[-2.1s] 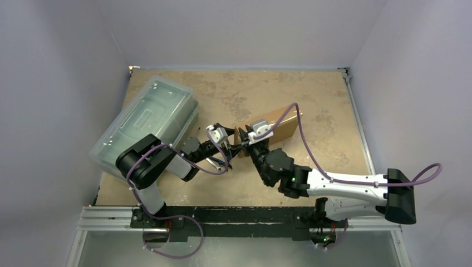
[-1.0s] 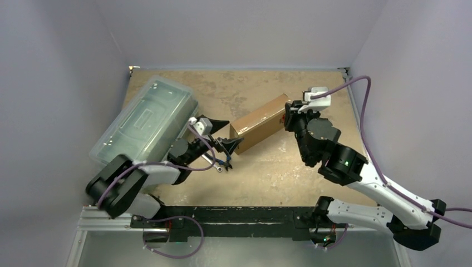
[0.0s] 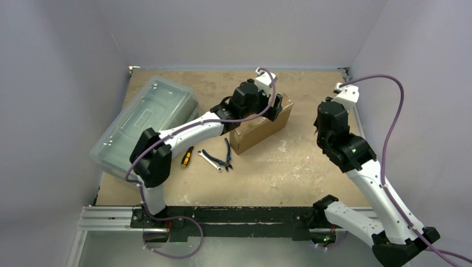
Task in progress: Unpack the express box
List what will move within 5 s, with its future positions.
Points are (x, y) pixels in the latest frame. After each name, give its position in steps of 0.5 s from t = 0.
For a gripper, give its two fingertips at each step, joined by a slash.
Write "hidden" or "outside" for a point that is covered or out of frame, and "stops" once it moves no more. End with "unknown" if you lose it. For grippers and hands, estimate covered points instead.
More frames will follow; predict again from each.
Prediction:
brown cardboard box: (261, 124) (262, 127) (261, 132) (255, 147) stops
red utility knife: (319, 127) (316, 127) (313, 128) (301, 125) (299, 125) (297, 126) (295, 127) (294, 129) (295, 133) (294, 135) (295, 128)
robot's left gripper: (264, 97)/(282, 107) (272, 100)/(287, 113) (276, 116)/(282, 128) (270, 136)/(272, 149) (269, 136)/(272, 149) (269, 136)/(272, 149) (269, 136)/(272, 149) (269, 135)/(272, 148) (269, 137)/(273, 149) (267, 134)/(272, 146) (268, 133)/(273, 145)
robot's right gripper: (324, 110)/(328, 112) (318, 110)/(322, 111) (319, 110)/(323, 111) (303, 109)/(306, 109) (298, 110)/(302, 110) (299, 110)/(302, 110) (296, 110)/(300, 110) (295, 112)/(299, 112) (294, 118)/(297, 118) (294, 124)/(298, 124) (292, 116)/(296, 116)

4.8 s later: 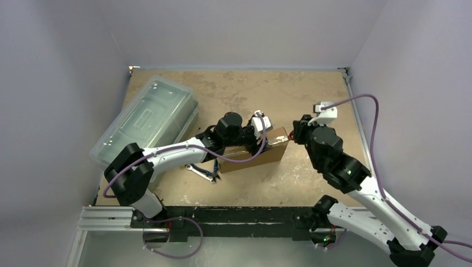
brown cardboard box: (254, 150) (255, 146) (256, 145) (255, 144) (255, 144) (255, 144) (252, 140) (254, 140) (261, 145) (262, 148) (263, 152)
red utility knife: (294, 135) (296, 115) (303, 125) (302, 134) (299, 138) (298, 141) (298, 141) (295, 139) (294, 136) (296, 136) (298, 135)
robot's left gripper: (267, 134)/(272, 146) (269, 130)/(275, 142) (266, 127)/(278, 140) (261, 126)/(275, 138) (257, 113)/(275, 125) (253, 124)/(267, 139) (252, 131)/(264, 141) (247, 124)/(258, 125) (249, 138)/(261, 131) (235, 137)/(252, 138) (236, 151)/(252, 154)
robot's right gripper: (293, 121)/(297, 121) (296, 93)/(301, 93) (306, 113)/(310, 114) (308, 119)/(311, 120) (298, 126)/(302, 127) (305, 126)/(308, 127) (304, 127)/(308, 128) (299, 126)/(303, 126) (299, 120)/(302, 121) (289, 121)/(292, 122) (305, 121)/(309, 122)

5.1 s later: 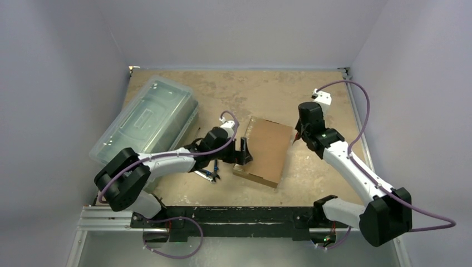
red utility knife: (298, 135) (299, 127) (276, 128) (258, 133) (253, 129) (251, 126) stops
robot's left gripper: (238, 156)/(253, 159) (237, 158)/(252, 164) (230, 112)/(243, 112) (241, 121)/(247, 121) stops
robot's right gripper: (302, 121)/(305, 122) (299, 113)/(303, 114) (277, 114)/(280, 114) (258, 120)/(261, 120) (255, 116)/(259, 117) (254, 112)/(257, 113) stops

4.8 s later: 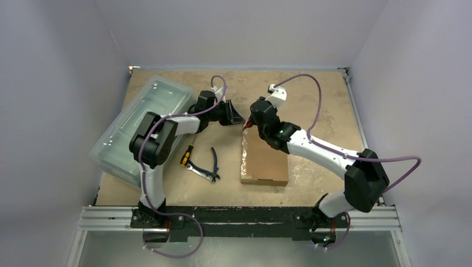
robot's left gripper: (244, 121)/(245, 121) (244, 121)/(245, 121) (244, 121)/(245, 121) (243, 121)/(244, 121) (240, 127)/(245, 124) (241, 134)/(248, 132) stops
robot's right gripper: (254, 109)/(257, 110) (253, 111)/(256, 112) (249, 112)/(253, 113) (245, 117)/(249, 118) (243, 123)/(247, 124) (242, 126)/(245, 126) (243, 130)/(247, 130) (243, 138)/(247, 138) (241, 150)/(245, 150) (242, 160)/(246, 160) (243, 170)/(247, 169)

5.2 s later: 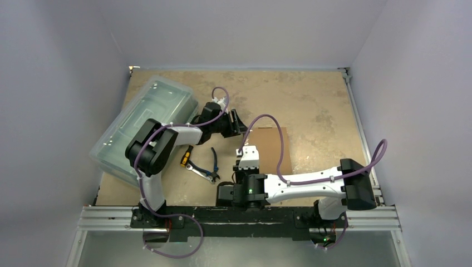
brown cardboard box: (267, 159) (265, 156) (264, 154) (265, 155) (264, 155) (266, 157) (268, 158) (261, 145) (260, 140) (260, 140) (263, 136)
red utility knife: hidden hidden hidden hidden (290, 145) (295, 148) (298, 154) (278, 156) (298, 141) (304, 131) (293, 140)
robot's left gripper: (241, 132)/(248, 130) (239, 128)/(247, 126) (239, 128)/(248, 126) (229, 111)/(238, 110) (225, 131)/(233, 128) (241, 141)/(248, 138) (248, 133)/(255, 130) (273, 115)/(281, 114) (244, 97)/(255, 99) (224, 150)/(230, 148) (235, 140)/(240, 139)
robot's right gripper: (244, 170)/(248, 170) (238, 156)/(242, 156) (243, 135)/(247, 136) (288, 111)/(292, 112) (290, 128)/(293, 129) (295, 131)/(299, 132) (302, 135)/(305, 136) (280, 141)/(283, 143) (305, 126)/(308, 127) (307, 112)/(310, 112) (302, 117)/(305, 117)

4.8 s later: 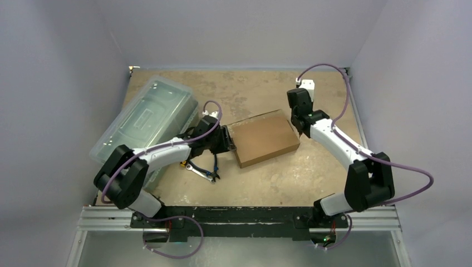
brown cardboard box: (263, 138) (263, 133) (266, 131) (267, 131) (265, 129) (264, 128) stops
red utility knife: (300, 133) (281, 154) (287, 151) hidden hidden hidden (293, 129) (289, 127) (287, 125) stops
robot's left gripper: (230, 149)/(236, 148) (236, 118)/(244, 117) (227, 104)/(238, 106) (233, 149)/(242, 151) (241, 149)/(250, 152) (227, 130)/(237, 134) (233, 129)/(243, 140) (268, 150)/(269, 166) (269, 145)/(272, 156) stops
robot's right gripper: (300, 114)/(304, 114) (287, 134)/(290, 134) (288, 141)/(292, 141) (316, 108)/(319, 109) (301, 109)/(304, 109) (287, 120)/(291, 121) (294, 112)/(297, 113) (290, 111)/(294, 112) (290, 108)/(293, 109) stops

